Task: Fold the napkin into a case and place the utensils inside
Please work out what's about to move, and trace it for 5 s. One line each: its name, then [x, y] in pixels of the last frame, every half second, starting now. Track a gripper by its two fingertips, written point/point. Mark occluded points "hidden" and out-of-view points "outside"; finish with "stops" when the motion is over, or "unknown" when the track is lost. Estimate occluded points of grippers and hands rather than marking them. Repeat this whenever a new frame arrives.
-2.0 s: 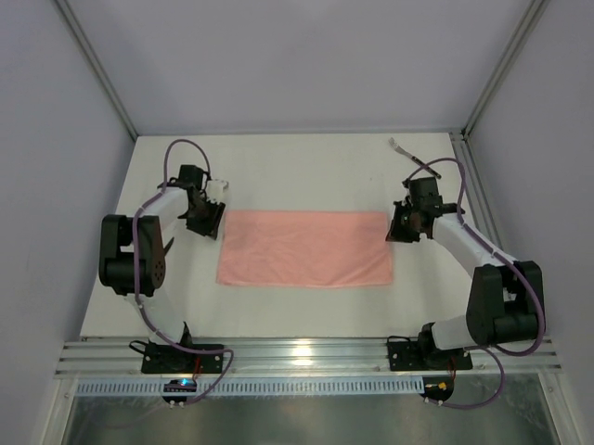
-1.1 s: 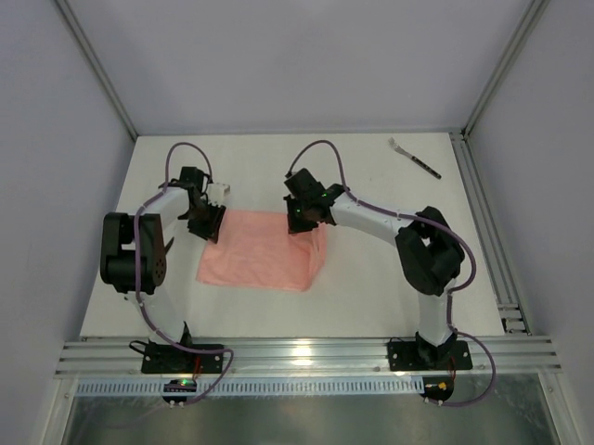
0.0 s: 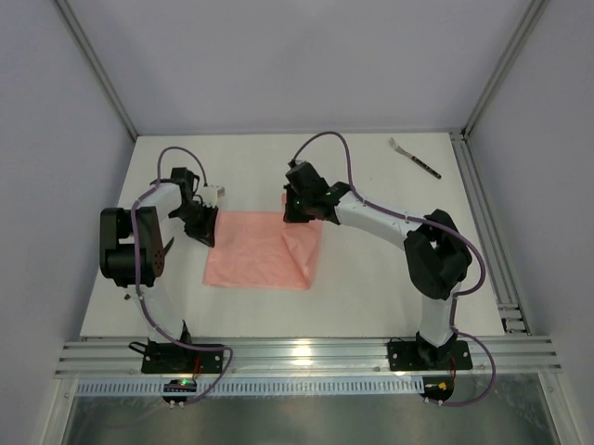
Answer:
pink cloth napkin: [264, 249] [254, 252] [256, 251] [257, 250] [258, 249] [260, 251] [274, 259] [277, 264] [277, 264] [276, 261] [276, 257]
robot's left gripper: [213, 246]/[215, 246] [220, 246]/[221, 247] [222, 247]/[223, 247] [202, 238]/[211, 239] [208, 228]/[219, 229] [226, 218]/[229, 218] [288, 209]/[295, 216] [250, 221]/[261, 235] [246, 249]/[256, 265] [252, 254]/[260, 272] [237, 241]/[247, 249]
robot's right gripper: [285, 220]/[285, 220] [229, 237]/[229, 237] [228, 237]/[228, 237] [229, 233]/[242, 232] [297, 211]/[311, 213] [295, 221]/[297, 222] [319, 280]/[325, 281] [331, 265]/[340, 267] [318, 265]/[325, 266] [315, 268]/[318, 268] [316, 269]/[316, 269]

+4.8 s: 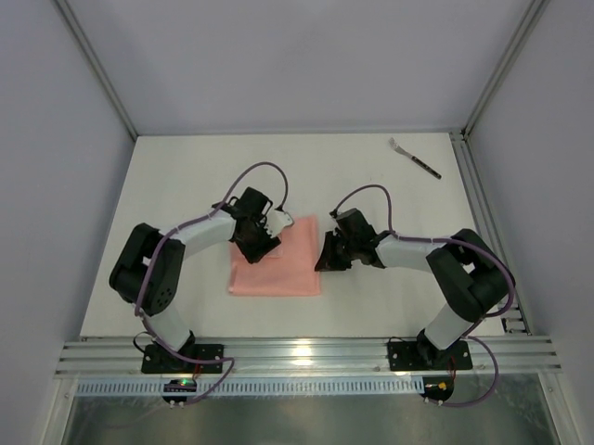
pink cloth napkin: [276, 257] [276, 257] [275, 258] [273, 262] [266, 268] [265, 267] [263, 268] [261, 270] stops
robot's left gripper: [250, 248]/[258, 260] [227, 231]/[241, 236] [224, 253]/[234, 257] [226, 288]/[230, 295] [216, 285]/[221, 297] [220, 279]/[226, 297] [221, 292]/[224, 312] [219, 297]/[220, 307] [221, 280]/[226, 297] [210, 284]/[219, 302] [210, 285]/[219, 302]
robot's right gripper: [316, 269]/[317, 269] [316, 270]/[316, 270] [315, 274]/[320, 275] [315, 283]/[316, 283] [314, 248]/[324, 249] [307, 236]/[307, 236] [295, 234]/[299, 234] [304, 232]/[311, 232] [317, 237]/[319, 237] [300, 241]/[304, 242] [295, 240]/[295, 240]

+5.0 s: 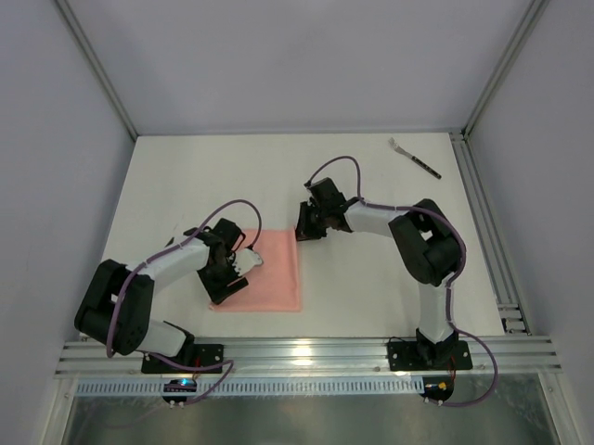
pink cloth napkin: [257, 271] [263, 264] [268, 257] [270, 253] stops
robot's left gripper: [210, 285]/[219, 302] [219, 272]/[228, 289] [221, 269]/[230, 285] [224, 267]/[232, 274] [230, 275]/[231, 275] [227, 281]/[227, 281] [222, 274]/[227, 279] [215, 227]/[226, 233] [224, 226]/[235, 230] [227, 224]/[237, 228] [231, 224]/[236, 226]
robot's right gripper: [294, 240]/[296, 240] [298, 233]/[298, 233] [305, 226]/[305, 226] [308, 226]/[308, 226] [309, 225]/[309, 225] [312, 223]/[312, 223] [311, 219]/[316, 221] [306, 210]/[313, 210] [296, 221]/[304, 221] [300, 221]/[307, 221] [301, 222]/[302, 222]

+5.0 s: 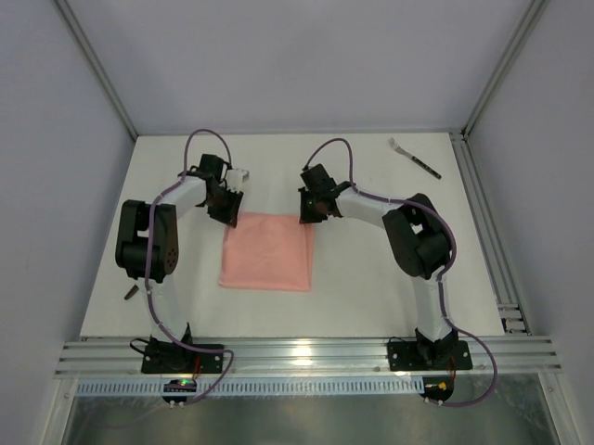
pink cloth napkin: [268, 251] [272, 253] [275, 254] [280, 252] stops
robot's left gripper: [231, 224]/[236, 226] [238, 225]/[238, 225] [244, 221]/[244, 221] [243, 222]/[247, 224] [241, 223]/[247, 227] [242, 276]/[245, 281] [241, 275]/[245, 281] [237, 267]/[243, 273] [237, 275]/[242, 281] [236, 275]/[241, 280] [240, 271]/[245, 277]
robot's right gripper: [301, 222]/[302, 222] [307, 219]/[307, 219] [315, 224]/[315, 224] [321, 223]/[321, 223] [326, 222]/[338, 224] [320, 228]/[320, 228] [333, 224]/[333, 224] [293, 244]/[293, 244] [289, 278]/[289, 278] [308, 287]/[308, 287] [315, 289]/[315, 289]

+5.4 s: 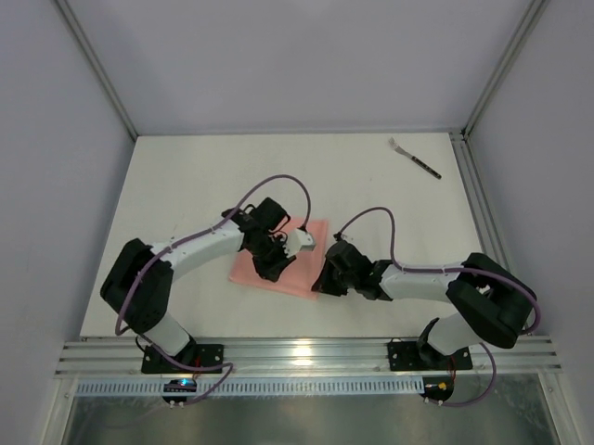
robot's left gripper: [276, 278]/[276, 280] [273, 289]/[274, 291] [258, 293]/[259, 296] [270, 279]/[271, 281] [247, 279]/[248, 280] [233, 274]/[233, 276] [228, 274]/[229, 275] [228, 274]/[229, 275] [226, 273]/[228, 275] [225, 264]/[230, 270] [204, 259]/[212, 264]
robot's right gripper: [314, 288]/[314, 288] [313, 287]/[313, 287] [312, 287]/[312, 287] [312, 286]/[312, 286] [311, 286]/[311, 286] [311, 286]/[311, 286] [320, 260]/[320, 260] [316, 235]/[316, 235] [320, 229]/[320, 229] [323, 218]/[330, 219] [316, 224]/[323, 225]

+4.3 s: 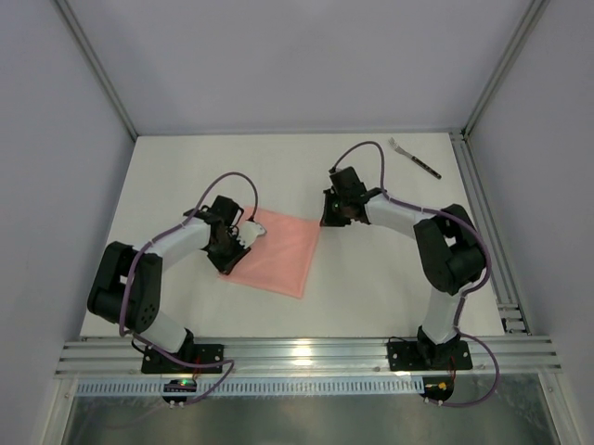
pink cloth napkin: [270, 251] [269, 252] [268, 252] [272, 256] [279, 263] [286, 270] stops
robot's left gripper: [226, 269]/[229, 273] [218, 261]/[224, 267] [201, 260]/[209, 264] [214, 252]/[222, 256] [221, 258]/[230, 263] [224, 266]/[229, 269] stops
robot's right gripper: [322, 224]/[323, 224] [318, 224]/[326, 225] [315, 225]/[317, 225] [335, 246]/[335, 246] [341, 254]/[356, 256] [298, 203]/[307, 200] [284, 218]/[290, 216] [285, 221]/[289, 220] [284, 221]/[288, 220] [281, 216]/[287, 213] [280, 222]/[286, 220]

